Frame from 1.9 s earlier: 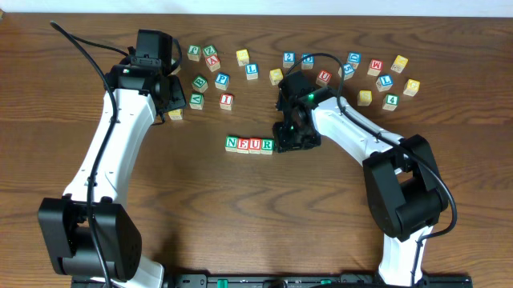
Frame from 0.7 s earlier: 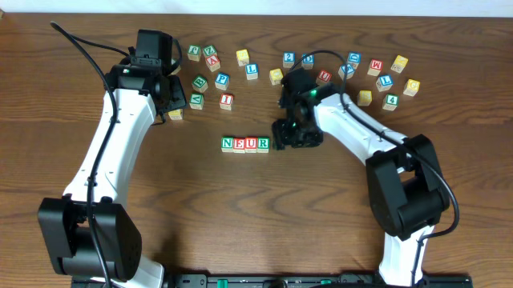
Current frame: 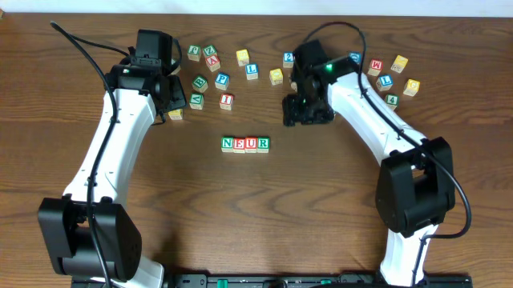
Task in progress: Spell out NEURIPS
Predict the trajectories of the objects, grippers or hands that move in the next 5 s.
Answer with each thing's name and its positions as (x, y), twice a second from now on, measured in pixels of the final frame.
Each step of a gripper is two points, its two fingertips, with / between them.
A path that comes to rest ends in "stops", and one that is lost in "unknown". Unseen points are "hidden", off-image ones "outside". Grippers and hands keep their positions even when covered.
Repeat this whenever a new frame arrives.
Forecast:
robot's left gripper: (151, 100)/(177, 94) (139, 80)/(173, 73) (130, 70)/(167, 62) (130, 70)/(167, 63) (136, 70)/(175, 64) (136, 67)/(175, 61) (136, 67)/(175, 61) (136, 67)/(175, 61) (136, 67)/(175, 61) (136, 67)/(175, 61) (142, 70)/(180, 65)
robot's right gripper: (285, 121)/(308, 119) (281, 94)/(307, 90) (280, 83)/(309, 79) (278, 74)/(306, 69) (276, 68)/(306, 62) (285, 62)/(317, 57) (298, 57)/(330, 54) (291, 58)/(322, 56) (299, 62)/(330, 62) (313, 63)/(344, 65) (312, 63)/(344, 65)

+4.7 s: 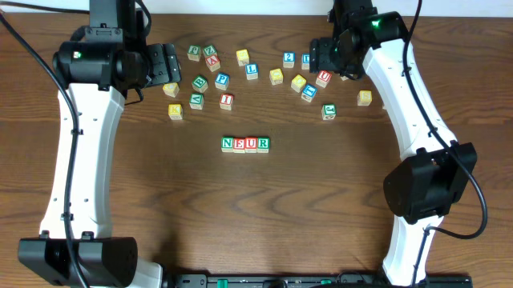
robot's left gripper: (136, 67)/(175, 61) (149, 73)/(186, 68) (160, 73)/(197, 69) (163, 69)/(200, 66) (207, 87)/(236, 87) (216, 96)/(243, 96) (223, 98)/(250, 99) (225, 97)/(251, 98) (229, 98)/(247, 99) (231, 100)/(244, 101) (245, 106)/(257, 107)
robot's right gripper: (312, 63)/(344, 65) (313, 64)/(344, 66) (319, 69)/(350, 72) (317, 64)/(347, 67) (318, 67)/(349, 71) (322, 67)/(354, 72) stops

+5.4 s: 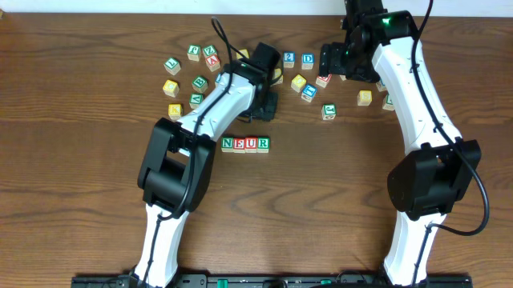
red I block: hidden (252, 105) (252, 105) (252, 105) (260, 106) (266, 107) (268, 108) (269, 109) (280, 110) (286, 111) (286, 111)
robot's left gripper: (262, 112)/(275, 115) (239, 97)/(252, 97) (242, 90)/(248, 90) (245, 95)/(246, 95) (260, 101)/(261, 101) (266, 102)/(267, 102) (264, 94)/(265, 94) (267, 101)/(268, 101) (281, 103)/(283, 104) (275, 96)/(276, 96) (175, 41)/(178, 40)
robot's right gripper: (322, 71)/(356, 75) (322, 71)/(357, 74) (322, 71)/(357, 74) (322, 71)/(357, 74) (323, 74)/(357, 76) (323, 75)/(358, 76) (324, 77)/(358, 78) (325, 77)/(360, 78) (337, 74)/(372, 77) (331, 71)/(365, 73) (288, 84)/(316, 72)

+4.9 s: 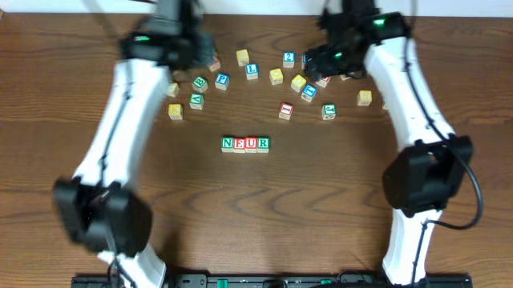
red I block: (286, 111) (286, 111) (286, 111) hidden hidden hidden (287, 110) (287, 108) (293, 115) (287, 126) (281, 135)
robot's left gripper: (196, 44)/(198, 44) (156, 50)/(160, 49) (156, 51)/(160, 50) (156, 52)/(161, 51) stops
robot's right gripper: (299, 76)/(330, 66) (276, 112)/(296, 96) (278, 113)/(294, 99) (279, 117)/(293, 103) (283, 114)/(293, 105) (285, 113)/(296, 109) (278, 104)/(295, 99) (282, 108)/(293, 104) (290, 116)/(296, 114) (282, 126)/(289, 125) (277, 136)/(285, 135)

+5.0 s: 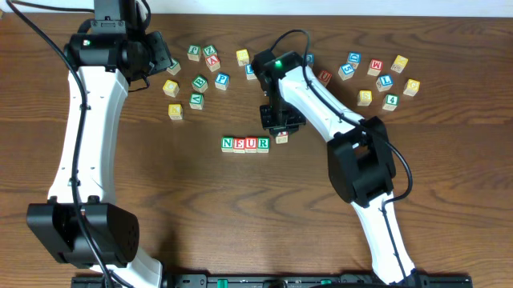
robot's right gripper: (277, 136)/(285, 135) (277, 139)/(287, 138) (276, 143)/(287, 142) (277, 146)/(286, 145) (280, 151)/(287, 150) (270, 124)/(286, 121) (274, 119)/(281, 117) (289, 119)/(289, 119) (289, 120)/(289, 120) (290, 123)/(290, 123) (292, 127)/(292, 127)

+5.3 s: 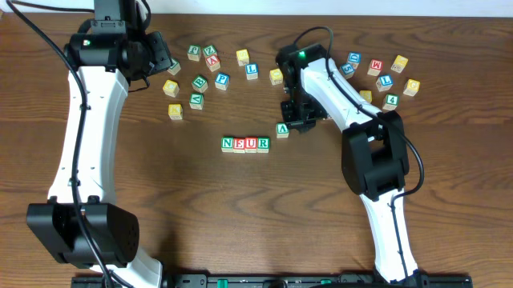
robot's right gripper: (302, 133)/(303, 133) (300, 133)/(300, 133) (291, 122)/(291, 122) (285, 124)/(285, 124) (291, 131)/(291, 131) (299, 132)/(299, 132) (291, 127)/(291, 127) (285, 129)/(285, 129) (285, 130)/(285, 130) (288, 128)/(289, 127) (299, 130)/(301, 130)

